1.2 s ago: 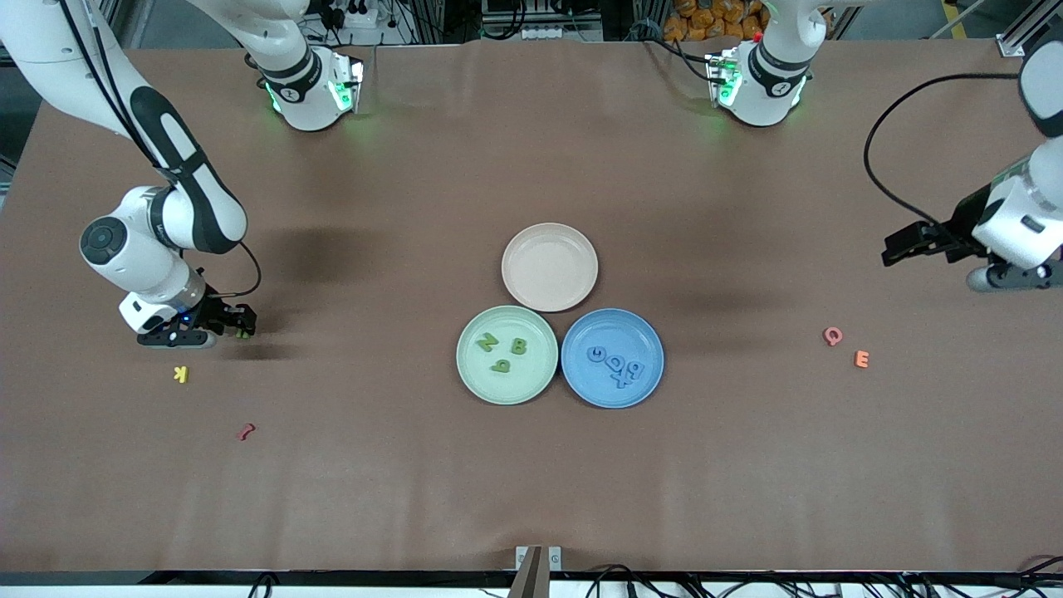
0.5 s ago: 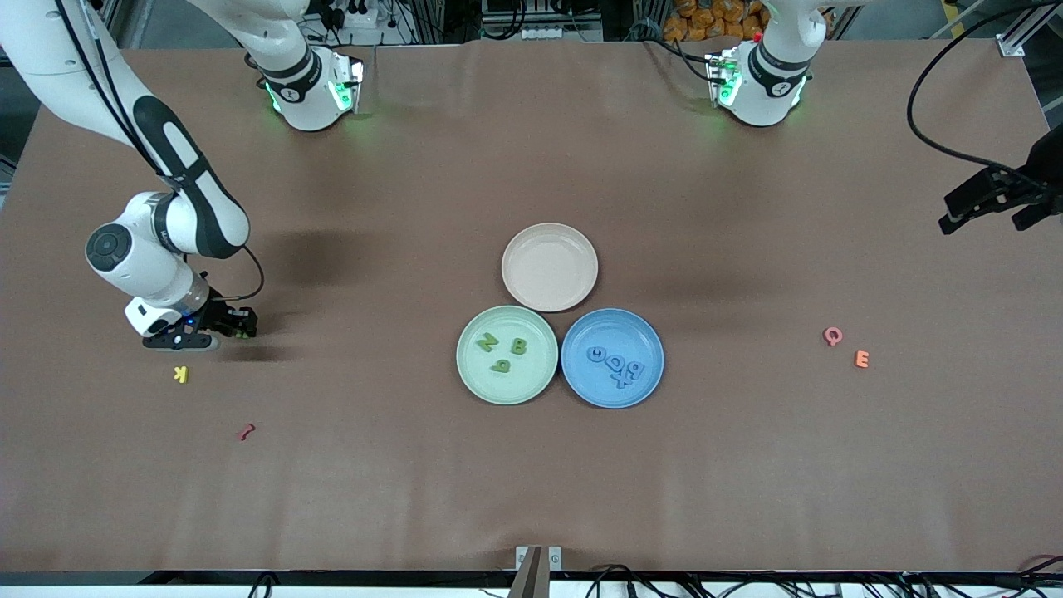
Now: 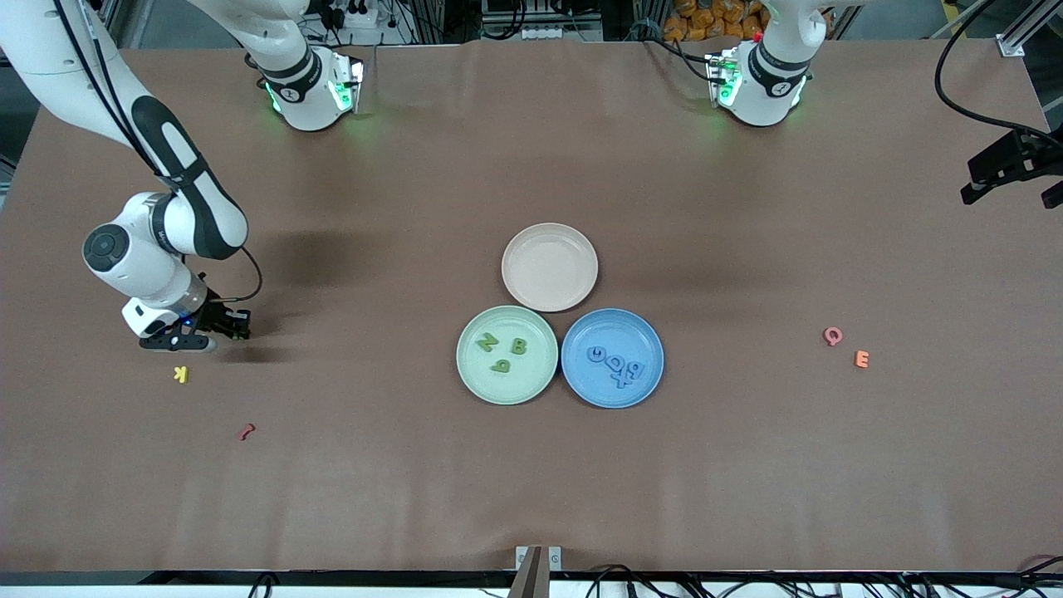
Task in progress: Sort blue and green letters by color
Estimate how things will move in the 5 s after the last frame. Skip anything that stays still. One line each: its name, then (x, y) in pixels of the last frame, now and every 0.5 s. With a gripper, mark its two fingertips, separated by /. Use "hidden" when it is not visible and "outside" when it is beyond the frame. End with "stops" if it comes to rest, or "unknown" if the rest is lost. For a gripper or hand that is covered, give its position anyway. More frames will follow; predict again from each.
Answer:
small green letter: (242, 331) hidden hidden hidden hidden hidden (508, 322) stops
robot's left gripper: (966, 200)/(1040, 203) (956, 196)/(1031, 200) (958, 196)/(1032, 200) (958, 196)/(1033, 200) (948, 197)/(1023, 201) (948, 198)/(1022, 202) (944, 203)/(1017, 207) stops
robot's right gripper: (233, 334)/(244, 334) (258, 335)/(269, 337) (311, 333)/(322, 338) (402, 321)/(411, 327) (462, 322)/(471, 330) (490, 324)/(498, 332) (485, 322)/(510, 348) (469, 337)/(498, 369) (426, 334)/(464, 362) (362, 311)/(410, 332) (295, 299)/(350, 310)

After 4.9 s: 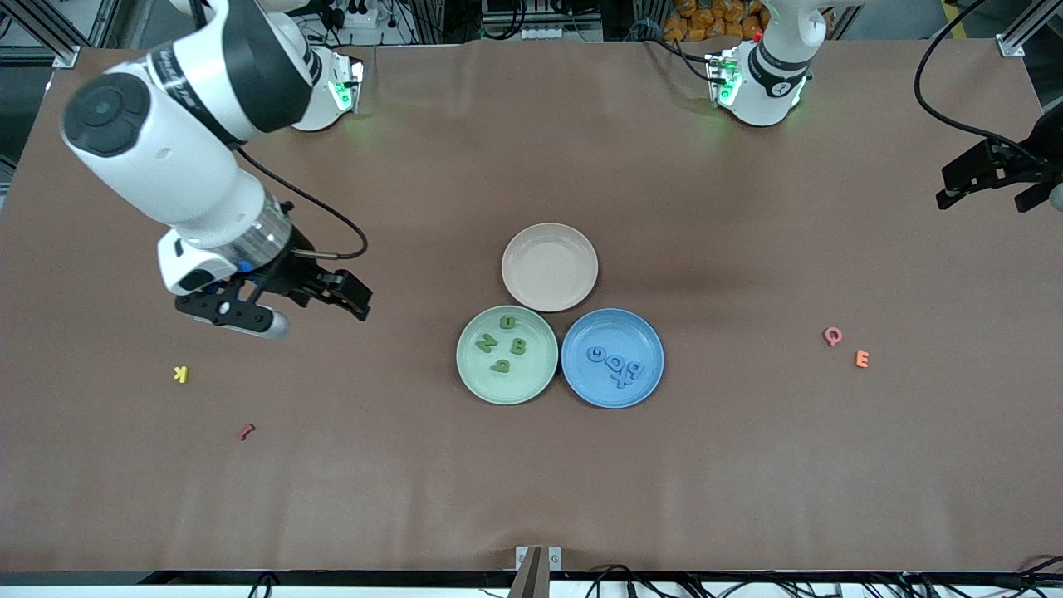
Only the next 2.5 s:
robot's right gripper: (310, 302)/(364, 314) (227, 292)/(288, 297) (157, 283)/(222, 282) (114, 275)/(180, 270) (103, 267)/(170, 261) (104, 268)/(171, 261)

